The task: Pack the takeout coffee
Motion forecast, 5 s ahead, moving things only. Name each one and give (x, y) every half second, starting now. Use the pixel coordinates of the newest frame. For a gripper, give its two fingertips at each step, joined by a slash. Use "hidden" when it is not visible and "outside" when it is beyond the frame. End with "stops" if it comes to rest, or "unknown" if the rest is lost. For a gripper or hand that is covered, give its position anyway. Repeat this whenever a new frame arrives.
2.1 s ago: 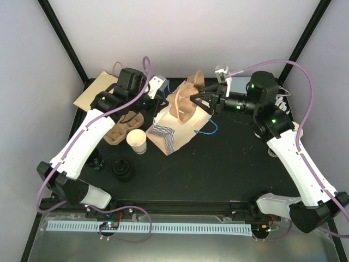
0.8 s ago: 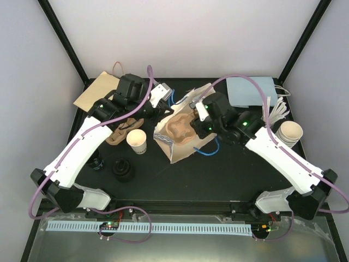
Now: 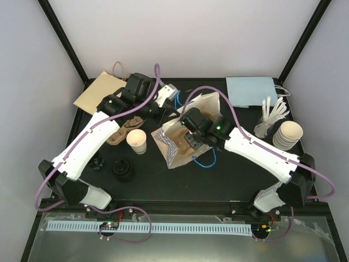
blue checkered paper bag: (187, 130) (190, 130) (185, 128) (181, 128) (179, 127) (179, 127) (180, 127) (183, 129) (196, 124) (185, 102) (183, 100)
brown pulp cup carrier: (185, 139) (188, 142) (187, 141) hidden hidden hidden hidden (189, 139) (206, 132) hidden hidden
robot's left gripper: (179, 115)/(179, 115) (178, 114)/(178, 114) (172, 111)/(172, 111) (163, 109)/(164, 109) (162, 108)/(162, 108) (162, 107)/(162, 107) (162, 106)/(163, 106) (163, 107)/(163, 107) (167, 99)/(168, 99) (168, 85)/(169, 85) (160, 83)/(171, 82)
robot's right gripper: (192, 136)/(197, 132) (191, 139)/(197, 135) (186, 140)/(191, 135) (181, 142)/(185, 138) (183, 148)/(187, 144) (182, 146)/(186, 142) (178, 148)/(191, 136) (179, 131)/(196, 119) (208, 90)/(234, 84) (245, 98)/(270, 102) (256, 110)/(280, 120)

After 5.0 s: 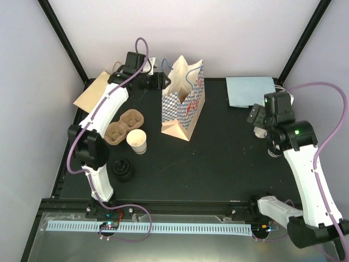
robot's left gripper: (159, 84)/(171, 82) (146, 102)/(160, 103) (141, 120)/(154, 125) (145, 118)/(160, 125) (168, 101)/(180, 116) (189, 94)/(199, 112) (189, 92)/(201, 111) (173, 98)/(187, 117) (169, 108)/(183, 123) (168, 115)/(181, 128) (166, 117)/(180, 129)
robot's right gripper: (256, 112)/(280, 121) (276, 127)/(286, 132) (275, 130)/(285, 135) (273, 126)/(284, 133) (272, 116)/(284, 124) (272, 119)/(285, 127) (274, 121)/(287, 129) (274, 126)/(287, 134) (274, 129)/(285, 133) (277, 124)/(286, 127) (278, 126)/(282, 128)

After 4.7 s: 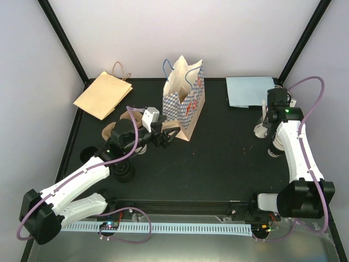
stack of paper cups: (283, 139) (280, 140) (273, 140) (270, 140) stops
black paper cup: hidden (284, 134) (277, 134) (272, 121) (237, 129) (204, 148) (199, 150) stops
robot's left gripper: (166, 117)/(180, 129) (167, 117)/(181, 129) (167, 116)/(181, 128) (168, 115)/(182, 126) (149, 113)/(168, 119) (124, 127)/(142, 125) (118, 146)/(137, 141) (113, 162)/(131, 152) (111, 171)/(131, 161) stops
robot's right gripper: (277, 123)/(286, 126) (279, 127)/(280, 127) (272, 124)/(273, 124) (279, 108)/(279, 108) (229, 114)/(229, 114) (198, 144)/(198, 143) (188, 150)/(195, 146) (183, 144)/(198, 136) (182, 145)/(202, 134) stops

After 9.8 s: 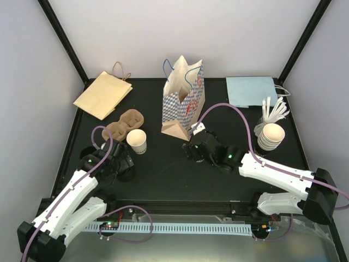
black plastic lid: (122, 166) (122, 166) (122, 166) (122, 166) (121, 162) (123, 152) (141, 143) (181, 144) (200, 146) stops
robot's left gripper: (110, 170)/(130, 159) (108, 169)/(127, 158) (109, 172)/(126, 161) (112, 172)/(127, 162) (112, 166)/(127, 157) (111, 157)/(127, 151) (131, 143)/(146, 142) (177, 142)/(189, 151) (193, 139)/(205, 151) stops
robot's right gripper: (184, 145)/(204, 135) (184, 145)/(204, 135) (185, 146)/(204, 136) (185, 146)/(205, 136) (185, 146)/(205, 136) (186, 146)/(205, 136) (194, 135)/(215, 129) (205, 136)/(223, 134) (212, 138)/(231, 137) (218, 138)/(237, 140) (219, 137)/(238, 140)

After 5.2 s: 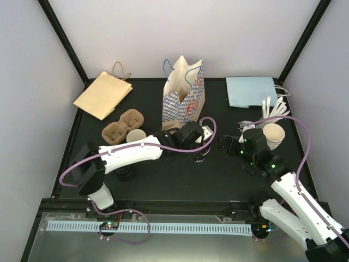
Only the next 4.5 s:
black paper cup: (199, 150) (200, 150) (200, 148) (199, 147) (199, 146) (198, 145) (198, 146) (197, 147) (193, 160) (191, 165)
black plastic lid: (200, 146) (201, 146) (200, 145) (200, 143) (199, 142) (199, 141) (199, 142) (198, 143) (193, 156) (192, 162)
robot's left gripper: (194, 138)/(205, 150) (195, 137)/(206, 150) (193, 137)/(203, 148) (194, 135)/(204, 147) (194, 135)/(205, 146) (194, 135)/(205, 146) (194, 135)/(205, 146) (193, 136)/(204, 147) (187, 151)/(197, 163) (186, 155)/(196, 167)
robot's right gripper: (219, 137)/(238, 140) (216, 138)/(235, 141) (216, 141)/(226, 144) (211, 143)/(216, 145) (210, 141)/(214, 143) (209, 141)/(213, 143) (216, 137)/(216, 137) (200, 143)/(200, 143) (196, 159)/(196, 159) (202, 155)/(204, 155)

